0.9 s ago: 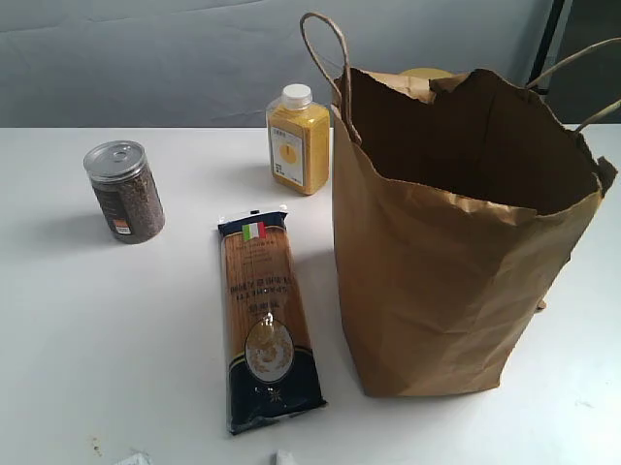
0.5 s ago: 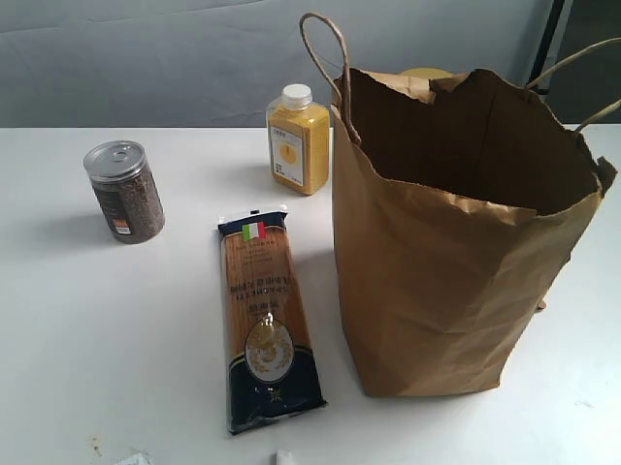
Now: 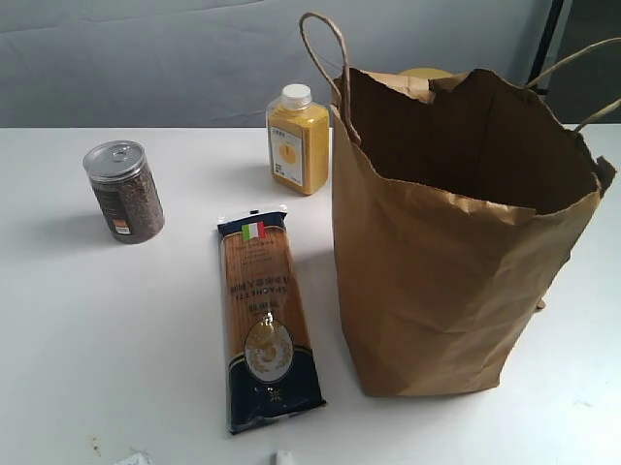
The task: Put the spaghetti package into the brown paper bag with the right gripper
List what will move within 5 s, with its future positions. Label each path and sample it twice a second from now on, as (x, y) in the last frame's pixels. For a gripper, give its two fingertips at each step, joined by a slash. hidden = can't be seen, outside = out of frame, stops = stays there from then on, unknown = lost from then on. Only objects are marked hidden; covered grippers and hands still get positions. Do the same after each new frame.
spaghetti package: (269, 318) (269, 318) (269, 318) (269, 318) (179, 232) (115, 90) (290, 13) (458, 46) (483, 107) (478, 140) hidden
brown paper bag: (456, 232) (456, 232) (456, 232) (456, 232) (456, 232) (456, 232) (456, 232) (456, 232) (452, 239) (442, 253) (434, 264)
robot's right gripper: outside outside (172, 279)/(270, 250) (213, 326)/(295, 295) (188, 271)/(222, 256) outside outside outside (459, 145)/(495, 137) (450, 132)/(513, 118) outside

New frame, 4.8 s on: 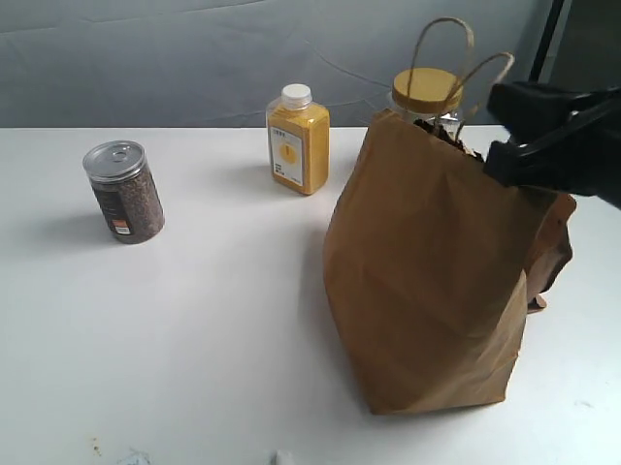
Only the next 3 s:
robot's right gripper: (514, 87)/(522, 86) outside outside outside stops

